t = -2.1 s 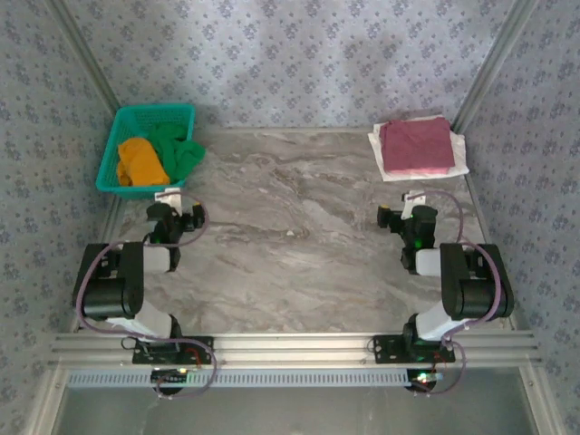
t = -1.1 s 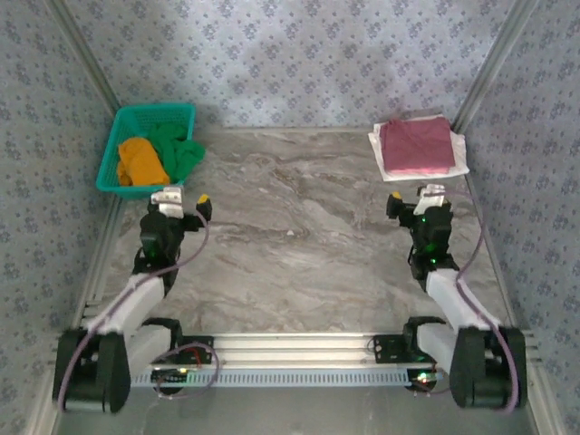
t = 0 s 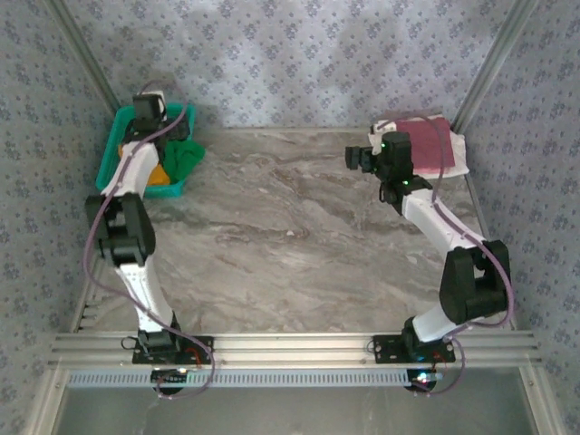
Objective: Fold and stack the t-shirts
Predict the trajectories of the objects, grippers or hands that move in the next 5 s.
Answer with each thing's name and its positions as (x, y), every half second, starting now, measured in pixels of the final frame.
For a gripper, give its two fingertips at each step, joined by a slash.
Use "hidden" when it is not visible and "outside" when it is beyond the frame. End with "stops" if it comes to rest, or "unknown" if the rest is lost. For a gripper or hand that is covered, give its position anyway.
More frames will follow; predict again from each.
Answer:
green t-shirt: (176, 151) (176, 152) (176, 153) (187, 160) (236, 191) (285, 222) (314, 241) (314, 241) (318, 243) (323, 227) (321, 242)
robot's left gripper: (130, 133)/(160, 123) (131, 137)/(156, 130) (147, 146)/(160, 142) (145, 128)/(145, 128) (156, 59)/(157, 59) (229, 82)/(245, 81) (231, 202)/(259, 205) (309, 250)/(329, 274) (321, 259)/(321, 259) (282, 221)/(282, 221) (244, 198)/(244, 198)
robot's right gripper: (354, 146)/(387, 144) (346, 155)/(380, 151) (348, 154)/(382, 150) (346, 155)/(380, 150) (345, 150)/(379, 145) (387, 136)/(425, 142) (372, 187)/(403, 193) (368, 209)/(387, 219) (366, 214)/(369, 215) (388, 198)/(389, 198) (401, 193)/(402, 193)

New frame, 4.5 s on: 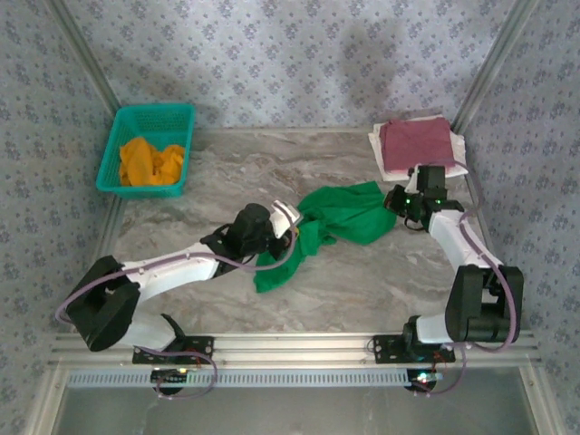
green t-shirt: (323, 227) (321, 242) (320, 257) (319, 269) (319, 269) (319, 269) (318, 265) (312, 267) (301, 271) stops
robot's left gripper: (282, 221)/(282, 221) (243, 198)/(243, 198) (224, 177)/(225, 178) (197, 186)/(227, 188) (240, 229)/(268, 236) (245, 241)/(245, 241) (212, 225)/(212, 225) (199, 240)/(199, 240) (188, 248)/(206, 241) (226, 202)/(247, 200) (238, 197)/(255, 200)
robot's right gripper: (388, 198)/(389, 199) (402, 192)/(402, 193) (417, 181)/(418, 181) (395, 185)/(411, 195) (384, 229)/(404, 242) (380, 246)/(386, 249) (386, 211)/(387, 211) (385, 226)/(393, 231) (379, 239)/(391, 248) (377, 242)/(390, 251) (374, 239)/(387, 248)

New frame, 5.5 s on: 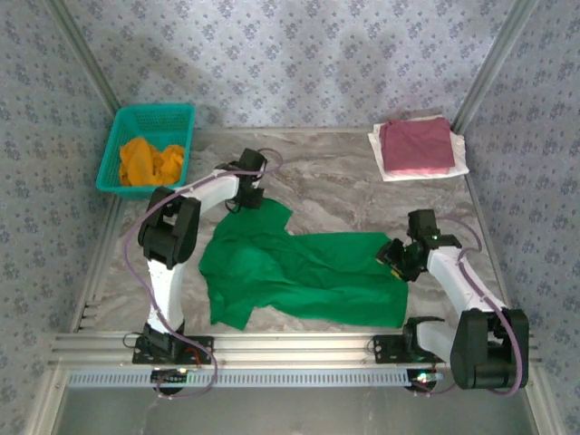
green t-shirt: (299, 272) (299, 272) (298, 270) (297, 269) (296, 267) (298, 250) (299, 233) (301, 216) stops
robot's left gripper: (233, 196)/(235, 196) (231, 194)/(231, 194) (213, 190)/(213, 190) (215, 189)/(215, 189) (214, 184)/(214, 184) (196, 171)/(196, 171) (179, 109)/(200, 107) (193, 189)/(225, 186) (202, 245)/(229, 241) (203, 269)/(217, 264) (202, 259)/(202, 259)
robot's right gripper: (380, 258)/(393, 269) (382, 261)/(382, 262) (383, 244)/(393, 254) (377, 262)/(389, 275) (391, 233)/(392, 233) (391, 197)/(391, 197) (371, 121)/(384, 130) (375, 185)/(392, 194) (373, 223)/(390, 233) (376, 227)/(393, 237) (387, 231)/(404, 243)

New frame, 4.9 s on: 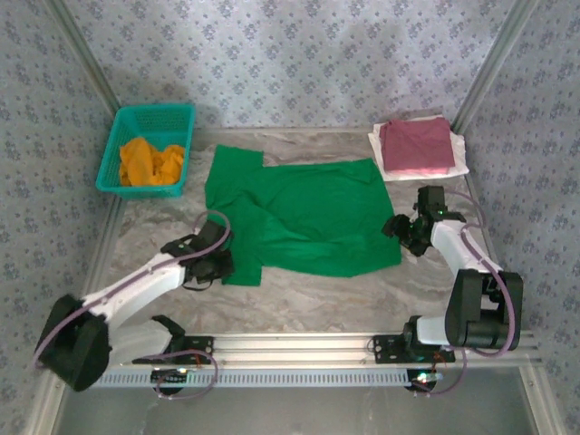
green t-shirt: (301, 216) (301, 216) (301, 216) (300, 217) (297, 223) (294, 228) (291, 232) (290, 232) (290, 232) (290, 241) (290, 241)
robot's left gripper: (206, 261)/(206, 261) (203, 271)/(203, 271) (186, 274)/(210, 261) (209, 260)/(209, 260) (193, 268)/(193, 268) (196, 293)/(196, 293) (201, 259)/(206, 257) (200, 222)/(204, 220) (222, 206)/(223, 206) (210, 193)/(220, 188) (225, 170)/(241, 165)
robot's right gripper: (387, 232)/(404, 243) (382, 233)/(398, 244) (373, 230)/(390, 239) (375, 221)/(393, 229) (377, 231)/(392, 238) (379, 233)/(395, 240) (381, 228)/(399, 235) (371, 207)/(371, 207) (370, 218)/(371, 218) (376, 216)/(377, 218) (370, 188)/(381, 198)

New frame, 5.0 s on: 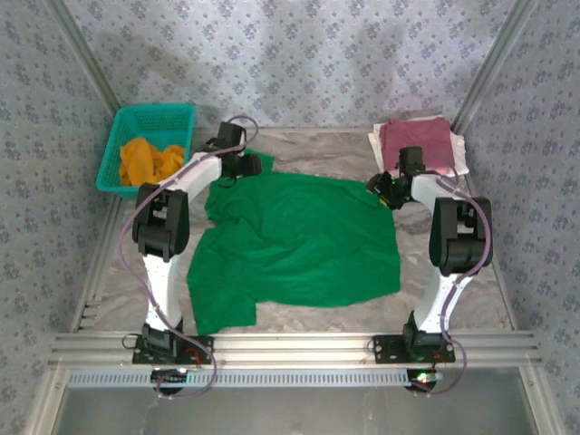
green t-shirt: (290, 241) (290, 241) (290, 241) (290, 241) (292, 238) (293, 235) (293, 231) (291, 228) (288, 224) (289, 219) (291, 215)
robot's left gripper: (225, 170)/(241, 165) (226, 171)/(241, 166) (223, 173)/(239, 168) (224, 174)/(239, 168) (224, 174)/(239, 168) (219, 163)/(235, 157) (217, 170)/(230, 166) (228, 172)/(233, 170) (219, 144)/(223, 141) (216, 153)/(223, 151) (205, 203)/(207, 202)
robot's right gripper: (370, 188)/(382, 198) (371, 195)/(372, 196) (377, 190)/(383, 197) (374, 200)/(380, 206) (374, 194)/(374, 195) (384, 161)/(384, 161) (380, 164)/(385, 169) (367, 190)/(368, 191) (359, 185)/(367, 191) (354, 179)/(355, 179) (356, 193)/(356, 194)

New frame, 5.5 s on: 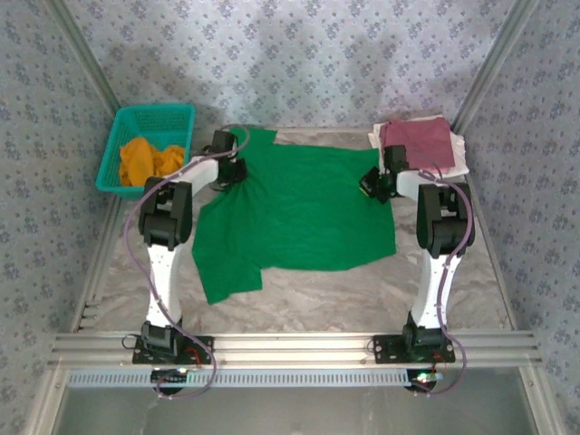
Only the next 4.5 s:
green t-shirt: (292, 210) (291, 203) (291, 200) (291, 200) (291, 200) (292, 200) (293, 199) (293, 199) (292, 198) (290, 192)
robot's left gripper: (225, 175)/(226, 175) (199, 173)/(213, 166) (168, 278)/(187, 263) (180, 286)/(195, 272) (180, 284)/(187, 280) (191, 271)/(194, 268) (193, 267)/(193, 267) (191, 260)/(191, 260) (190, 257)/(190, 257) (193, 237)/(193, 237)
robot's right gripper: (363, 186)/(363, 187) (364, 169)/(369, 173) (370, 234)/(382, 240) (371, 233)/(382, 238) (371, 232)/(382, 237) (374, 229)/(384, 234) (379, 235)/(390, 241) (378, 237)/(390, 248) (384, 230)/(384, 230) (365, 180)/(370, 185)

